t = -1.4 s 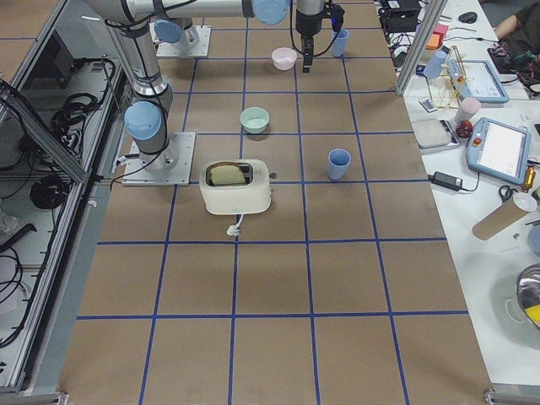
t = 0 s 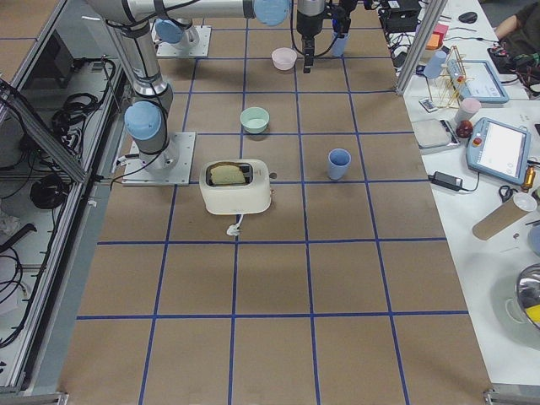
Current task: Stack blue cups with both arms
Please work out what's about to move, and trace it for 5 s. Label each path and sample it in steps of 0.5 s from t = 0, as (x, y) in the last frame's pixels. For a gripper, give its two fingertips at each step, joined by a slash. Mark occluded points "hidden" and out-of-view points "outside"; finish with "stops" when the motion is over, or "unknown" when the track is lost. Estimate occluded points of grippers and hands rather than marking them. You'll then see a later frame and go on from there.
blue cup: (339, 43) (338, 43) (337, 43) (334, 50) (317, 70) (309, 79) (309, 80) (309, 81) hidden hidden hidden
robot's left gripper: (340, 23)/(342, 35) (339, 34)/(340, 41) (341, 39)/(341, 39) (337, 46)/(337, 47) (319, 71)/(319, 72) (311, 80)/(312, 81) (311, 54)/(314, 64) (298, 3)/(301, 15) outside outside outside
robot's right gripper: (306, 55)/(307, 72) (306, 55)/(307, 72) (306, 55)/(307, 73) (306, 55)/(307, 73) (307, 56)/(308, 74) (307, 56)/(308, 74) (310, 60)/(310, 78) (327, 89)/(326, 108) (333, 115)/(331, 134) (334, 124)/(332, 143) (337, 139)/(336, 159)

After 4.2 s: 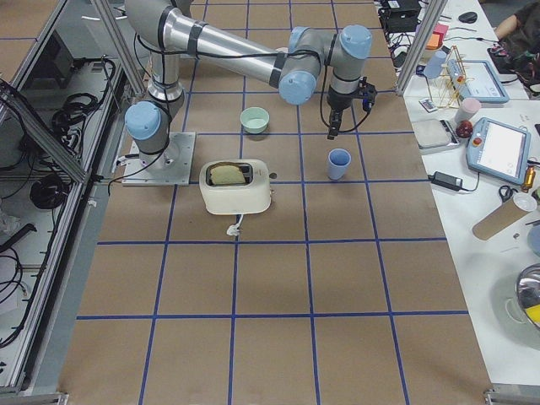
blue cup: (338, 164) (338, 164) (338, 164) (338, 164) (338, 164) (338, 164) (338, 161) (337, 142) (336, 124) (328, 93) (320, 72)
robot's right gripper: (333, 118)/(331, 138) (335, 128)/(333, 148) (338, 143)/(336, 163) (339, 152)/(338, 172) (338, 157)/(337, 177) (337, 161)/(336, 181) (337, 167)/(336, 177) (340, 166)/(340, 167) (339, 138)/(339, 139) (329, 94)/(329, 95) (318, 66)/(318, 66)

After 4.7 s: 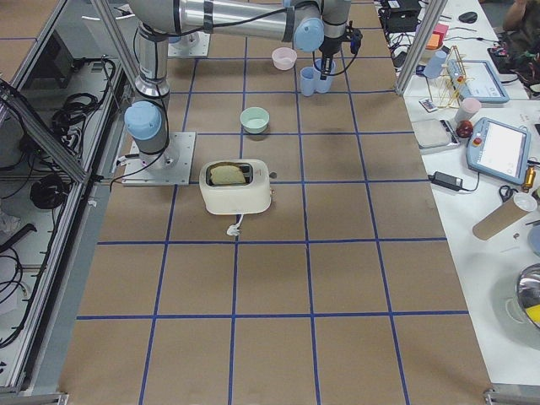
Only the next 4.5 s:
blue cup: (323, 76) (318, 68) (313, 61) (308, 54) (312, 60) (311, 64) (310, 68) (310, 70) stops
robot's right gripper: (323, 78)/(323, 79) (314, 61)/(314, 62) (307, 54)/(307, 54) (306, 54)/(306, 55) (311, 59)/(311, 59) (311, 63)/(311, 63) (310, 65)/(310, 67) (314, 60)/(313, 70) (325, 58)/(326, 74) (300, 52)/(303, 69)

